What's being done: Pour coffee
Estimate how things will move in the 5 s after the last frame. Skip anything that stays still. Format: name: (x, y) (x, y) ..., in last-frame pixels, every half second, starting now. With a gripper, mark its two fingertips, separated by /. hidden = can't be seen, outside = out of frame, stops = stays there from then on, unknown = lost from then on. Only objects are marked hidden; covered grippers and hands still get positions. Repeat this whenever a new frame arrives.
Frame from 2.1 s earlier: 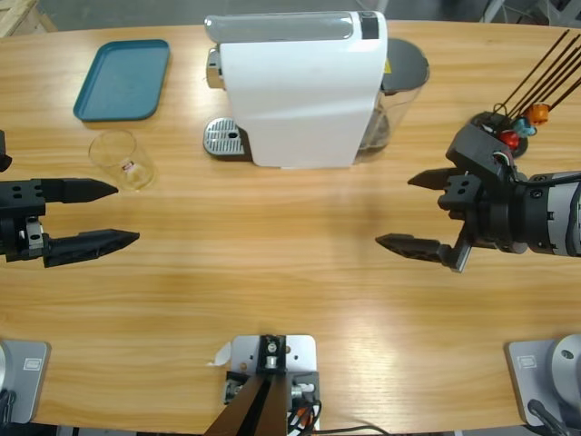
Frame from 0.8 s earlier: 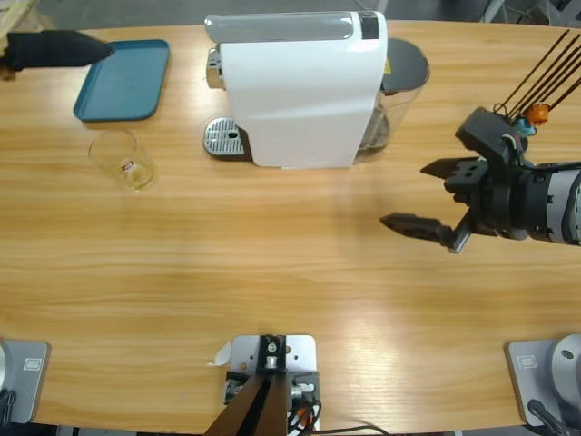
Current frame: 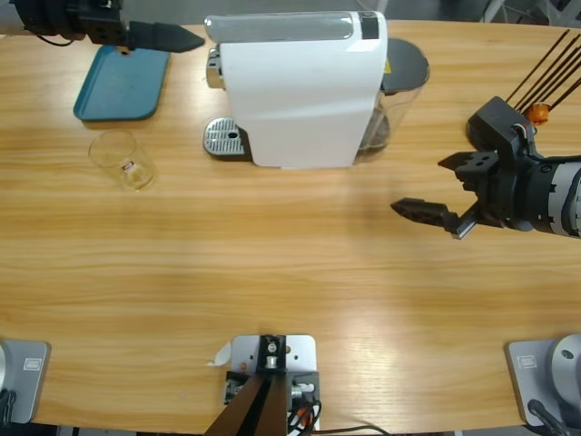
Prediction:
silver coffee machine lever: (279, 27) (279, 27) (279, 27) (279, 27) (305, 17) (345, 3) stops
robot's left gripper: (179, 35)/outside (186, 31)/outside (179, 28)/outside (181, 23)/outside (182, 2)/outside outside outside (4, 93)/(51, 120) (11, 116)/(54, 145) stops
robot's right gripper: (409, 209)/(455, 167) (409, 209)/(454, 166) (409, 209)/(455, 166) (409, 209)/(455, 166) (409, 208)/(454, 166) (408, 206)/(454, 164) (409, 205)/(454, 163) (506, 126)/(569, 113) (518, 101)/outside (546, 99)/outside (533, 107)/outside

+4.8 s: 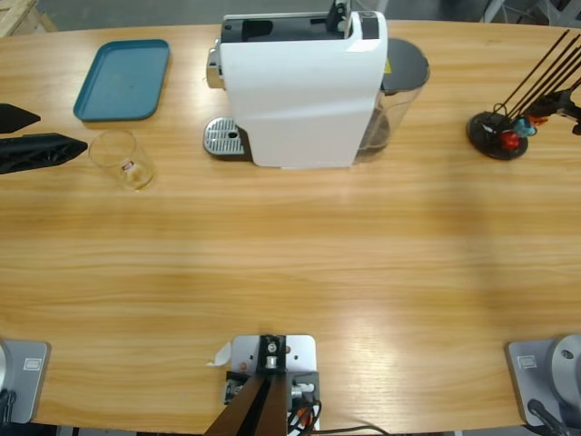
orange coffee capsule: (537, 114) (537, 114) (537, 114) (537, 114) (538, 112) (541, 108) (556, 87) (574, 56) hidden hidden hidden
robot's right gripper: (539, 110)/outside (524, 107)/(570, 120) (527, 111)/(570, 123) (543, 115)/(560, 119) (545, 116)/(553, 118) (549, 111)/(558, 112) (567, 88)/(576, 90) outside outside outside (551, 102)/outside

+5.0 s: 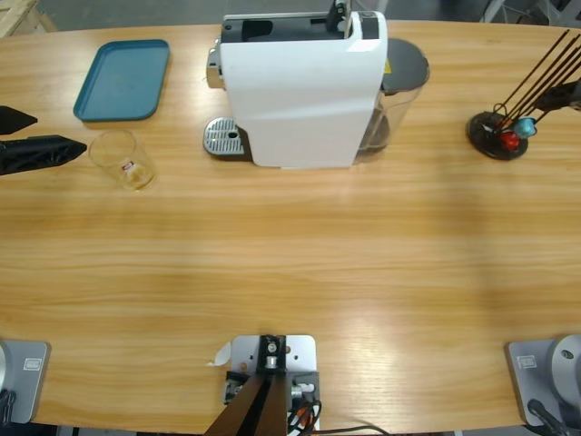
robot's right gripper: (551, 102)/outside (515, 114)/(561, 127) (507, 123)/(555, 127) (524, 130)/(574, 136) (527, 129)/(575, 138) (516, 131)/(561, 139) (526, 134)/(543, 136) (535, 135)/(538, 135) (507, 130)/(564, 141) (509, 138)/(545, 144) (525, 135)/(530, 136)

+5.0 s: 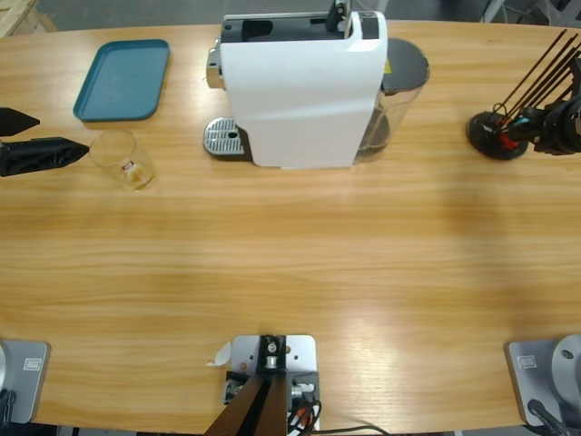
blue coffee capsule: (523, 125) (523, 125) (523, 126) (523, 126) (523, 125) (537, 107) (566, 70) (547, 40) (494, 18) (451, 1) (248, 9)
robot's left gripper: (12, 121)/(59, 150) (12, 121)/(59, 150) (12, 121)/(59, 150) (12, 121)/(59, 150) (12, 121)/(59, 151) (12, 121)/(58, 151) (11, 121)/(57, 151) (10, 121)/(57, 151) (15, 125)/(60, 157) (19, 128)/(63, 161) (21, 130)/(64, 163)
robot's right gripper: (525, 135)/(530, 136) (503, 130)/(553, 138) (503, 127)/(557, 135) (525, 130)/(535, 131) (531, 130)/(531, 130) (545, 117)/(545, 117) outside outside outside outside outside

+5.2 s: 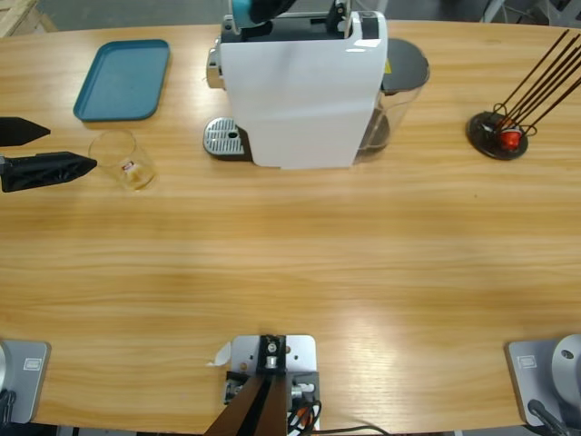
blue coffee capsule: (248, 9) (231, 9) (251, 6) (246, 9) (256, 8) (258, 16) hidden hidden hidden hidden hidden
robot's left gripper: (21, 130)/(65, 164) (21, 130)/(65, 164) (22, 130)/(65, 164) (23, 131)/(67, 165) (24, 131)/(67, 165) (25, 132)/(69, 166) (25, 132)/(69, 166) (26, 132)/(69, 166) (29, 133)/(72, 167) (39, 138)/(82, 172) (41, 142)/(83, 175)
robot's right gripper: outside (239, 3)/(239, 3) outside outside (266, 2)/(266, 2) (267, 4)/(267, 4) (254, 28)/outside (254, 48)/outside outside outside outside

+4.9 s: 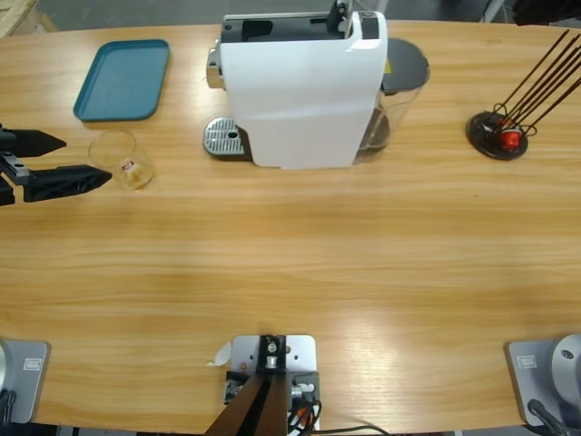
silver coffee machine lever: (345, 3) (345, 3) (345, 3) (345, 3) (345, 3) (340, 3) (330, 3) (308, 5) (285, 15) (283, 17) (282, 20)
robot's left gripper: (40, 142)/(82, 176) (43, 140)/(85, 172) (44, 140)/(87, 171) (45, 140)/(87, 172) (47, 140)/(89, 171) (50, 141)/(92, 172) (54, 143)/(96, 173) stops
robot's right gripper: outside outside outside outside outside outside outside outside (235, 7)/(235, 7) (235, 15)/(235, 15) (229, 24)/(229, 24)

